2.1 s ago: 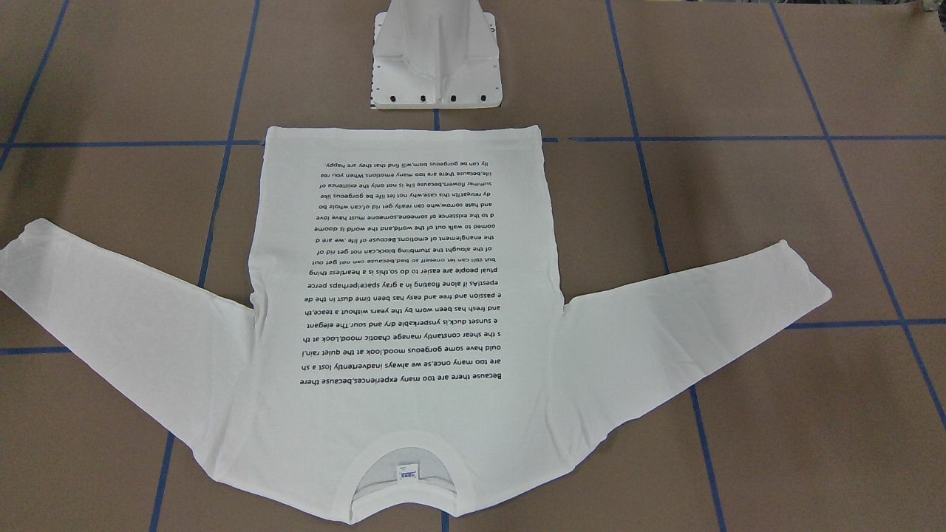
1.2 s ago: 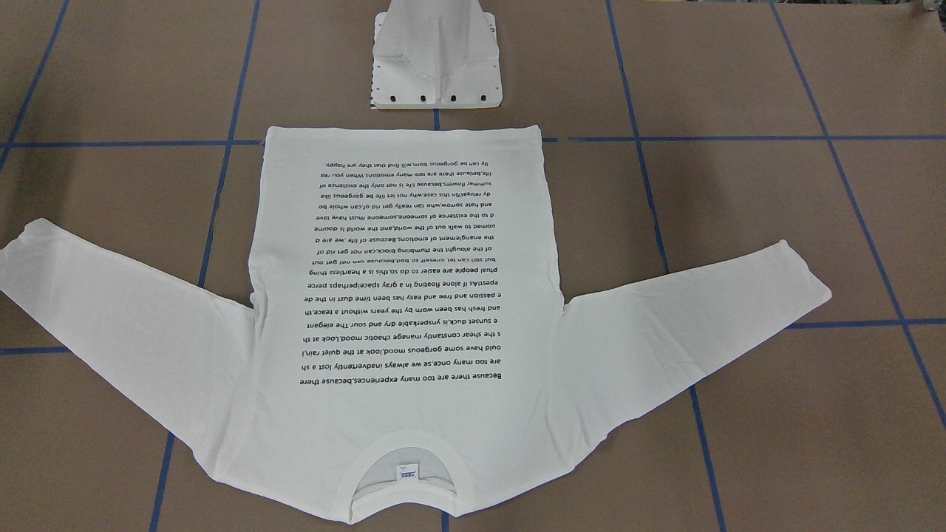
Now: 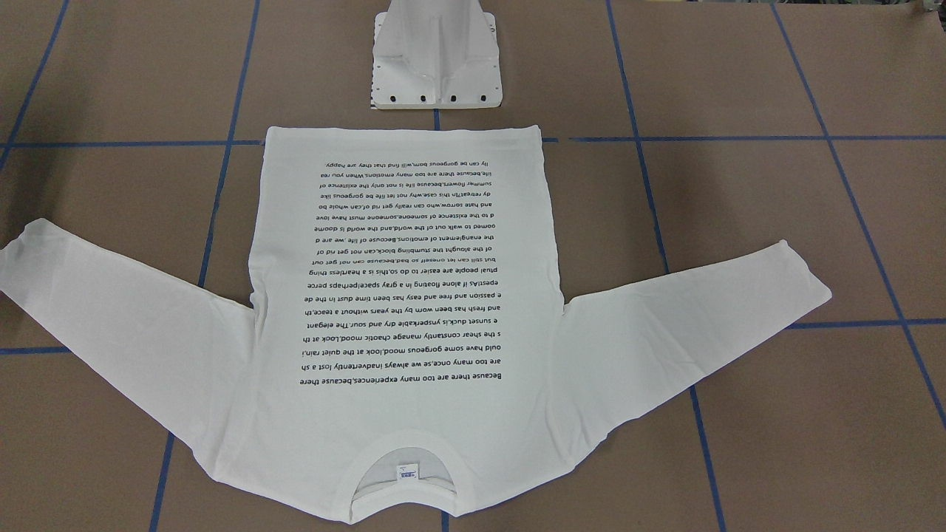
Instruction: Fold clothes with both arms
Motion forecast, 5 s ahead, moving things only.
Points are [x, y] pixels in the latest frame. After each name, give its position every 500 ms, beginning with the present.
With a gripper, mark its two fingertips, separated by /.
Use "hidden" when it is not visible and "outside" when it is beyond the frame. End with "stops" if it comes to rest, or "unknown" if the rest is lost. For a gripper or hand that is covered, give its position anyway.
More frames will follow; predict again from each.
white long-sleeve printed shirt: [404, 330] [404, 330] [404, 330] [404, 330] [404, 330] [410, 330] [420, 331] [430, 332] [442, 331] stops
robot's right gripper: outside [13, 260]/outside [21, 260]/outside [17, 262]/outside [8, 266]/[6, 266] [29, 266]/[27, 266] [124, 296]/[122, 297] [339, 304]/[336, 305] [506, 268]/[504, 269] [518, 288]/[517, 289] [561, 311]/[546, 317]

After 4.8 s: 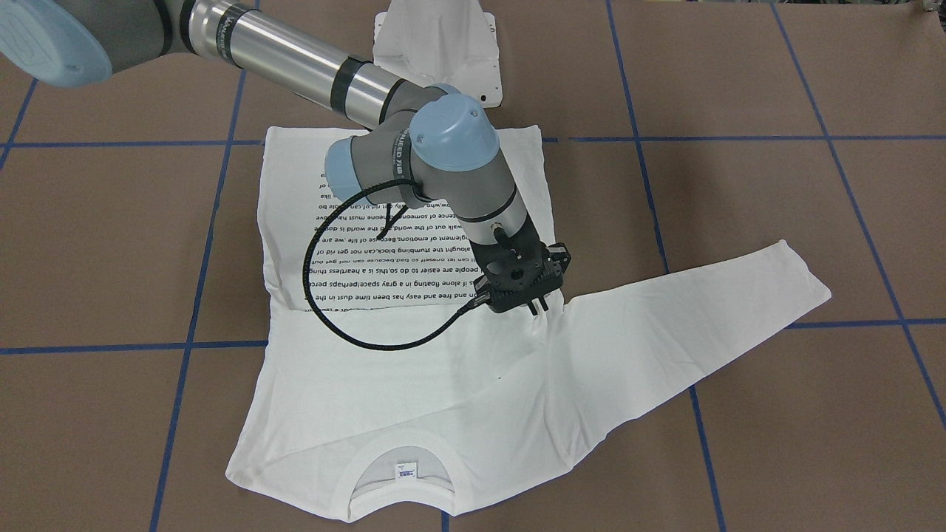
robot's left gripper: outside outside outside/[940, 249] [897, 252]/[850, 253] [845, 262]/[802, 267] [833, 273]/[791, 276] [823, 274]/[780, 277] [826, 272]/[786, 275] [818, 274]/[790, 276] [801, 276]/[799, 276] [786, 268]/[785, 268]
robot's right gripper: [542, 308]/[538, 310] [580, 306]/[539, 324] [520, 300]/[459, 316] [365, 294]/[296, 303] [160, 285]/[77, 297] [105, 267]/[21, 279] [93, 260]/[10, 272] [94, 260]/[11, 271] [94, 259]/[11, 271] [92, 259]/[9, 270] [83, 258]/[1, 269]

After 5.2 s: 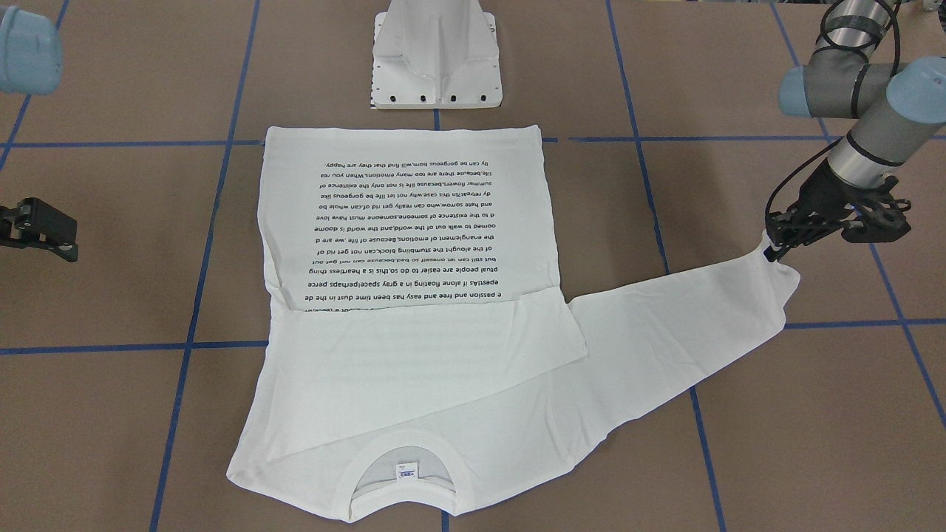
white long-sleeve printed shirt: [442, 331] [434, 332] [424, 331] [411, 327] stops
robot's left gripper: [768, 260]/[767, 260] [678, 281]/[677, 281] [535, 300]/[534, 301] [392, 257]/[390, 257] [344, 227]/[342, 227] [345, 280]/[344, 280] [327, 269]/[326, 269] [315, 255]/[314, 255] [321, 255]/[301, 253] [356, 262]/[300, 256] [457, 236]/[405, 229]
robot's right gripper: [72, 255]/outside [47, 251]/outside [41, 256]/outside [43, 257]/outside [51, 262]/outside [58, 264]/outside [61, 274]/outside [61, 276]/outside [73, 280]/[2, 286] [101, 277]/[34, 286] [171, 245]/[112, 247]

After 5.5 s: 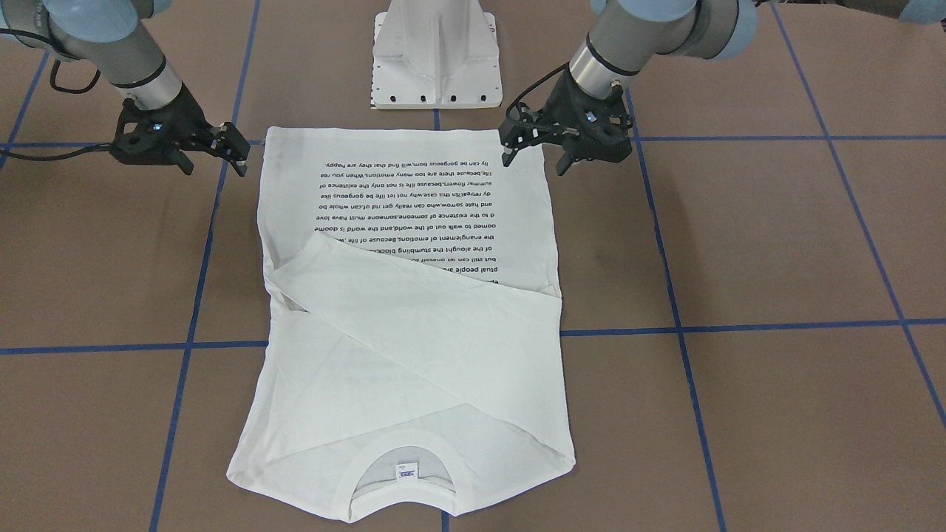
robot's left gripper: [555, 173]/[505, 164] [592, 156]/[544, 149] [592, 153]/[544, 145] [594, 151]/[546, 144] [594, 151]/[546, 144] [594, 151]/[546, 144] [590, 147]/[543, 142] [563, 118]/[521, 119] [555, 121]/[513, 123] [550, 130]/[509, 133] [547, 132]/[508, 136]
robot's right gripper: [243, 174]/[193, 173] [281, 142]/[235, 142] [290, 135]/[246, 135] [291, 136]/[251, 136] [286, 138]/[260, 138] [277, 137]/[274, 137] stops

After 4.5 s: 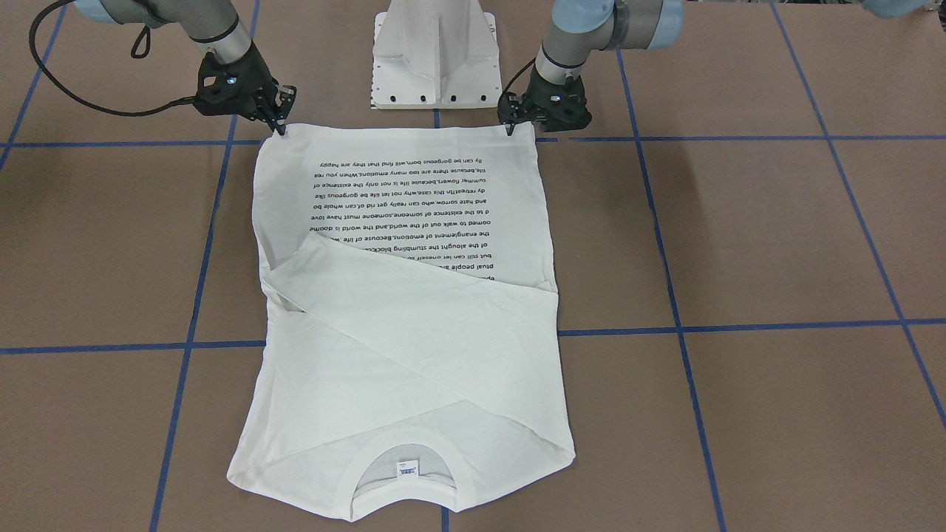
white long-sleeve printed shirt: [405, 322] [405, 322] [405, 322] [405, 322] [405, 322] [406, 313] [408, 286] [410, 246] [413, 214] [414, 243] [413, 261]
robot's left gripper: [549, 130]/[508, 133] [547, 132]/[508, 136] [545, 130]/[508, 133] [538, 130]/[509, 133] [520, 131]/[511, 132] [513, 128]/[511, 128] [523, 95]/[521, 96] [535, 40]/[534, 40] [538, 25]/[537, 25] [563, 96]/[561, 97] [583, 178]/[581, 178]
robot's right gripper: [282, 134]/[281, 134] [282, 134]/[280, 134] [281, 135]/[279, 135] [279, 136]/[277, 136] [277, 137]/[276, 137] [276, 136]/[274, 136] [273, 101]/[272, 101] [272, 31]/[270, 32] [265, 29]/[263, 30] [246, 108]/[244, 108] [241, 209]/[239, 209]

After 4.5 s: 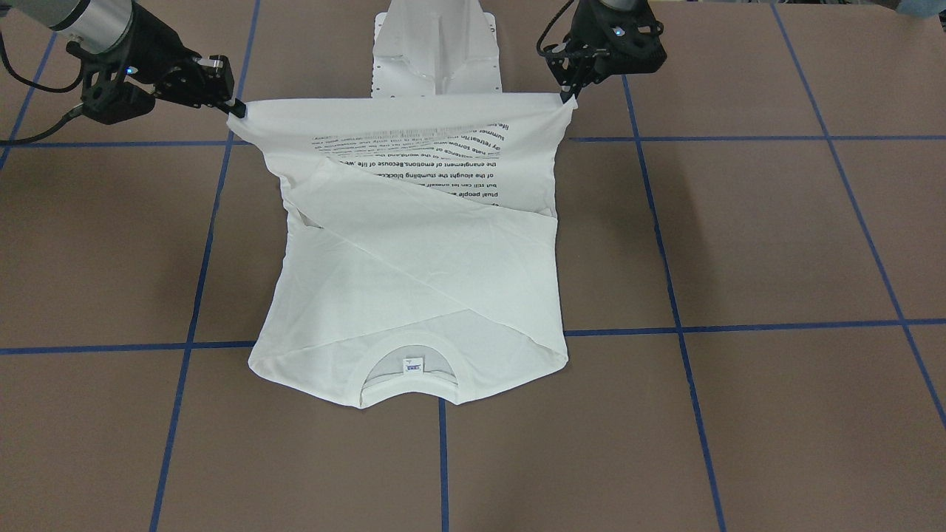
white long-sleeve printed shirt: [414, 245] [413, 263] [412, 280] [411, 298] stops
robot's left gripper: [566, 104]/[565, 104] [583, 183]/[582, 184] [584, 250]/[582, 250] [575, 301]/[573, 301] [576, 334]/[574, 335] [575, 342]/[573, 342] [592, 339]/[565, 347] [619, 345]/[577, 359] [622, 343]/[580, 357] [617, 338]/[576, 353] [615, 337]/[574, 352]
robot's right gripper: [243, 115]/[242, 115] [242, 217]/[241, 218] [249, 288]/[247, 288] [246, 319]/[245, 318] [252, 325]/[251, 325] [267, 326]/[265, 326] [281, 340]/[250, 335] [295, 314]/[243, 309] [311, 239]/[263, 237] [310, 230]/[264, 227] [302, 228]/[270, 226]

